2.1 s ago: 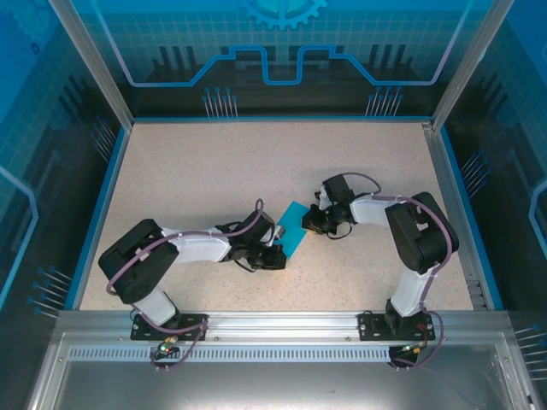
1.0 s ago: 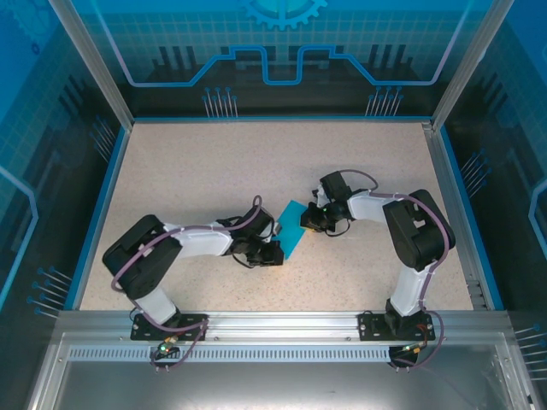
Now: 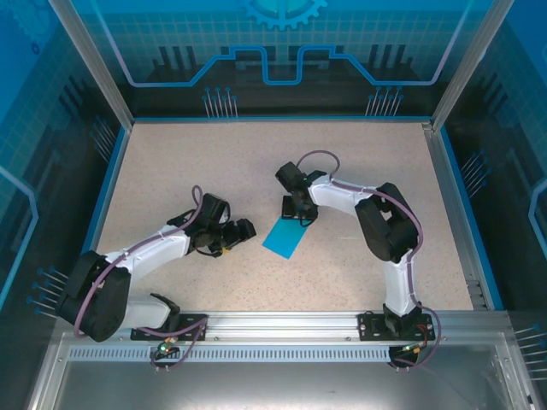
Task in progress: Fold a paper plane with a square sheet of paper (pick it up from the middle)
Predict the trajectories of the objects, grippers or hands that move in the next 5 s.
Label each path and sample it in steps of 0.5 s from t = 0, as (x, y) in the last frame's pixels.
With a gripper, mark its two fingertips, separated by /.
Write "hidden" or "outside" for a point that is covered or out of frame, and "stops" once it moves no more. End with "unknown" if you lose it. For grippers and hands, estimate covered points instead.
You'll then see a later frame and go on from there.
blue folded paper: (289, 228) (279, 241) stops
robot's left gripper: (231, 246)/(252, 235) (236, 251)/(257, 238) (245, 262)/(266, 249) (254, 265)/(276, 252) (258, 265)/(280, 253) (258, 266)/(281, 254) (258, 266)/(282, 254) (259, 265)/(282, 254) (265, 259)/(289, 249) (268, 249)/(291, 243) (271, 244)/(292, 239)
robot's right gripper: (289, 217)/(302, 217) (278, 225)/(289, 224) (284, 219)/(294, 220) stops

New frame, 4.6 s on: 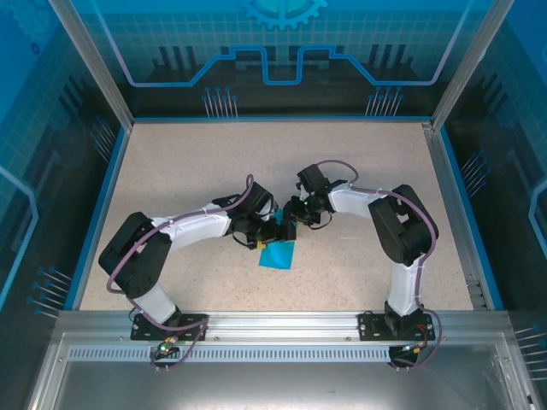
robot's left gripper: (270, 245)/(292, 240) (268, 250)/(288, 245) (272, 252)/(286, 247) (272, 251)/(286, 246) (264, 259)/(269, 257) (265, 256)/(271, 254) (277, 247)/(287, 242) (281, 244)/(289, 239) stops
robot's right gripper: (286, 219)/(295, 221) (286, 219)/(295, 221) (286, 219)/(295, 221) (287, 219)/(295, 221) (287, 223)/(295, 225) (286, 237)/(292, 238) (286, 237)/(291, 238) (299, 235)/(308, 237) (291, 243)/(297, 245) (292, 243)/(293, 243) (292, 241)/(292, 241)

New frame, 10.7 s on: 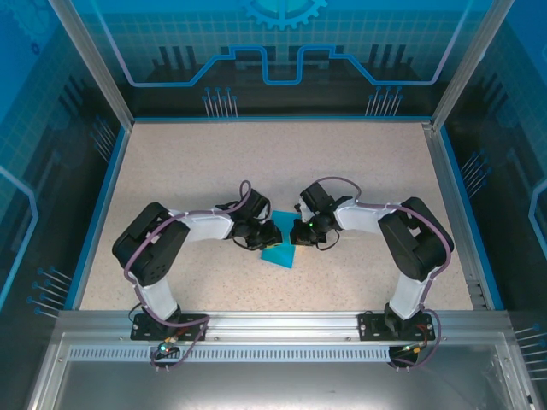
robot's left gripper: (275, 243)/(279, 242) (265, 235)/(269, 233) (275, 236)/(279, 235) (275, 244)/(277, 242) stops
robot's right gripper: (293, 243)/(294, 243) (293, 243)/(294, 243) (293, 243)/(294, 243) (293, 243)/(294, 243) (282, 250)/(283, 250) (286, 262)/(287, 262) (286, 264)/(287, 263) (286, 265)/(287, 265) (288, 267)/(289, 267) (288, 264)/(290, 263) (286, 263)/(287, 263)

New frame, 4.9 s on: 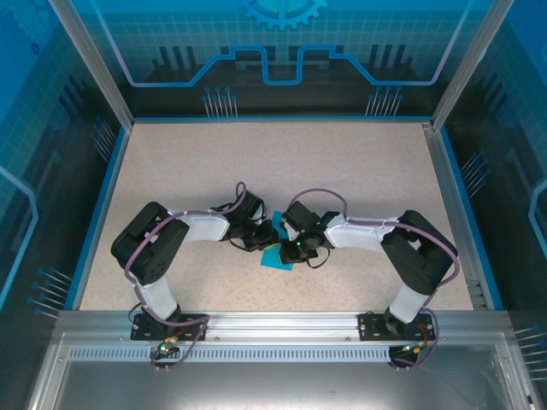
robot's left gripper: (276, 245)/(277, 244) (276, 245)/(278, 244) (276, 245)/(278, 244) (279, 245)/(281, 244) (284, 255)/(285, 254) (283, 257)/(285, 256) (278, 250)/(279, 249) (272, 242)/(274, 241) (253, 219)/(256, 218) (250, 234)/(259, 229) (266, 242)/(273, 237)
robot's right gripper: (284, 261)/(285, 260) (295, 272)/(296, 271) (289, 264)/(290, 264) (290, 266)/(291, 266) (290, 266)/(291, 266) (290, 266)/(291, 266) (292, 268)/(293, 268) (292, 269)/(293, 268) (289, 266)/(292, 265) (289, 233)/(301, 234) (292, 243)/(296, 243)

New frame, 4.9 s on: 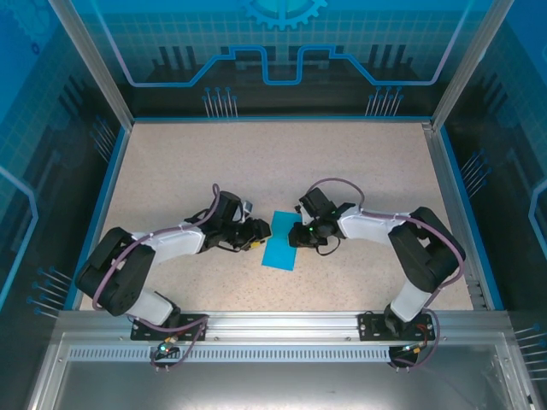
blue folded paper: (283, 241) (283, 241) (283, 241) (282, 237) (271, 219) (244, 194) (252, 206) (260, 208) (266, 211) (269, 215) (270, 215)
robot's left gripper: (263, 240)/(271, 235) (268, 247)/(276, 241) (277, 243)/(282, 239) (280, 240)/(281, 240) (273, 212)/(273, 212) (250, 194)/(251, 195) (258, 208)/(260, 208) (270, 220)/(275, 222) (278, 217)/(295, 223) (233, 213)/(259, 206) (201, 233)/(225, 217)
robot's right gripper: (292, 243)/(297, 243) (295, 242)/(297, 242) (295, 242)/(297, 242) (295, 234)/(308, 236) (323, 213)/(350, 219) (339, 217)/(367, 225) (347, 216)/(376, 227) (350, 217)/(379, 228) (351, 216)/(379, 228) (309, 210)/(338, 215) (241, 206)/(267, 206)

